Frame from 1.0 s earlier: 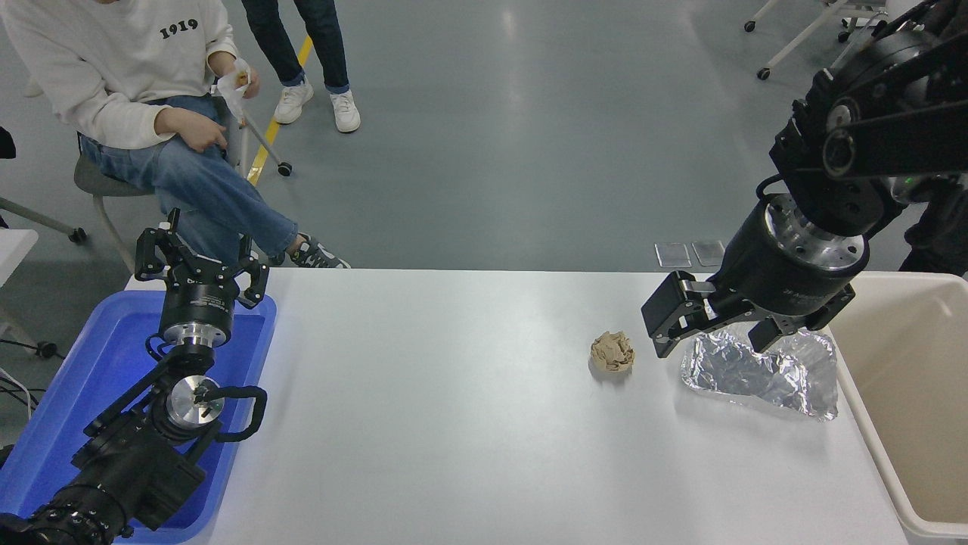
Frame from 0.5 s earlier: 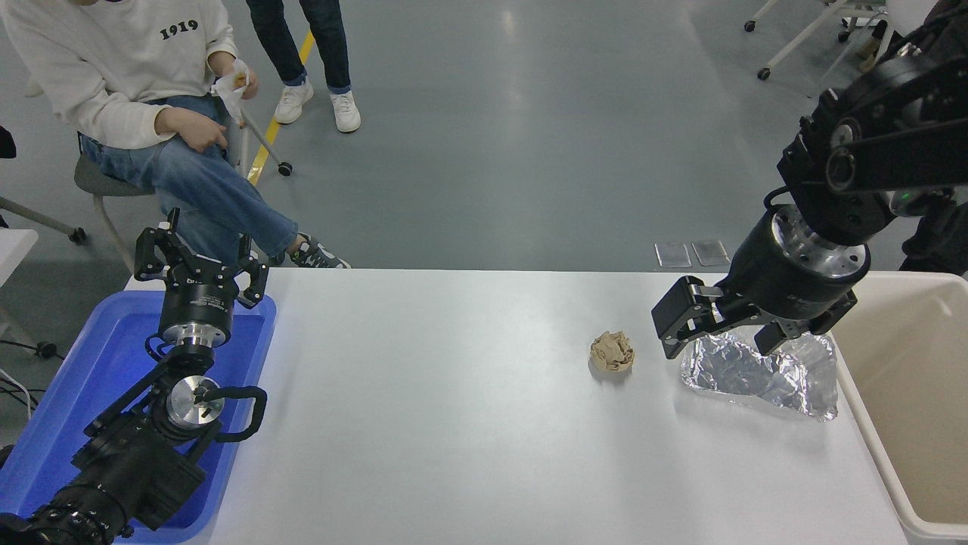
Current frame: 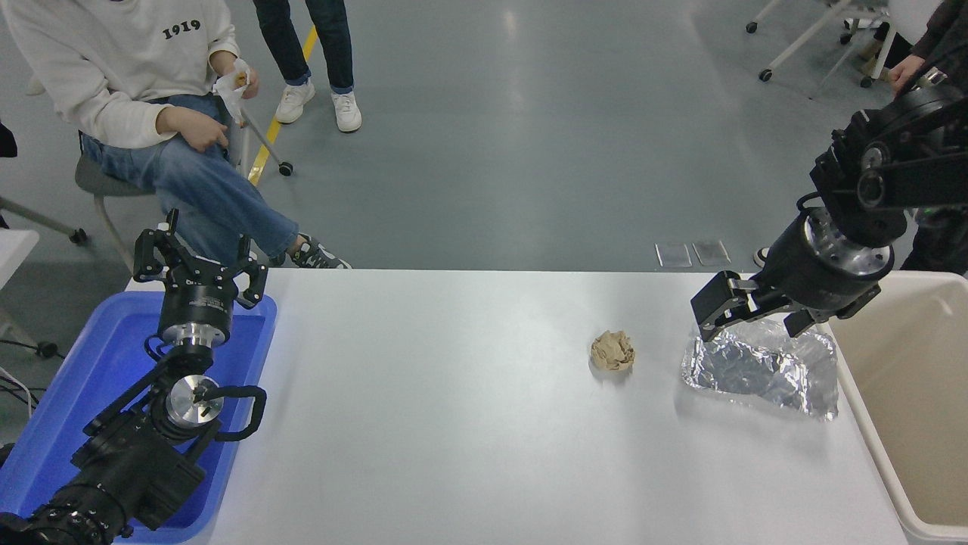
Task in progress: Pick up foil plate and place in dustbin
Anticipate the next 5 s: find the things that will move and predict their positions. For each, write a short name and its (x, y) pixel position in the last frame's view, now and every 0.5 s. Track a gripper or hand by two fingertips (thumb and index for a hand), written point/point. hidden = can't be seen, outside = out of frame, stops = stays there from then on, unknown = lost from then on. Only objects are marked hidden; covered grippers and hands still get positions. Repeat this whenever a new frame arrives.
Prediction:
aluminium foil plate: (759, 363) (759, 363) (759, 363) (759, 363) (759, 363) (758, 357) (770, 334) (793, 287) (821, 250) (851, 240) (925, 252)
robot's right gripper: (713, 336)/(793, 332) (818, 349)/(893, 351) (830, 372)/(900, 379) (798, 369)/(861, 382) (820, 383)/(838, 387) (819, 381)/(819, 381) (842, 335)/(842, 335) (860, 265)/(860, 265) (898, 204)/(898, 204) (927, 186)/(927, 186) outside

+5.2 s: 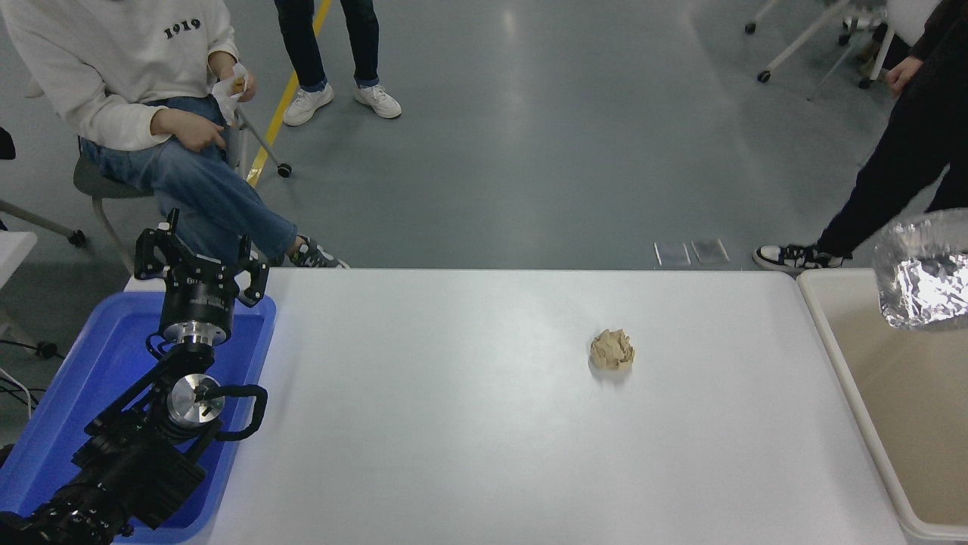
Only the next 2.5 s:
aluminium foil plate: (966, 263) (966, 315) (964, 353) (929, 434) hidden hidden
seated person's left hand: (221, 129)/(224, 147) (221, 127)/(224, 145) (221, 126)/(224, 144) (222, 89)/(233, 94) (219, 85)/(229, 87) (212, 71)/(222, 71)
left hand of person in white shoes: outside outside outside outside (345, 35)/(345, 47) (363, 90)/(363, 104)
right hand of person in white shoes: outside outside outside outside (430, 41)/(439, 53) (378, 93)/(383, 106)
robot's right gripper: outside outside outside outside (938, 347)/outside (796, 306)/(857, 330)

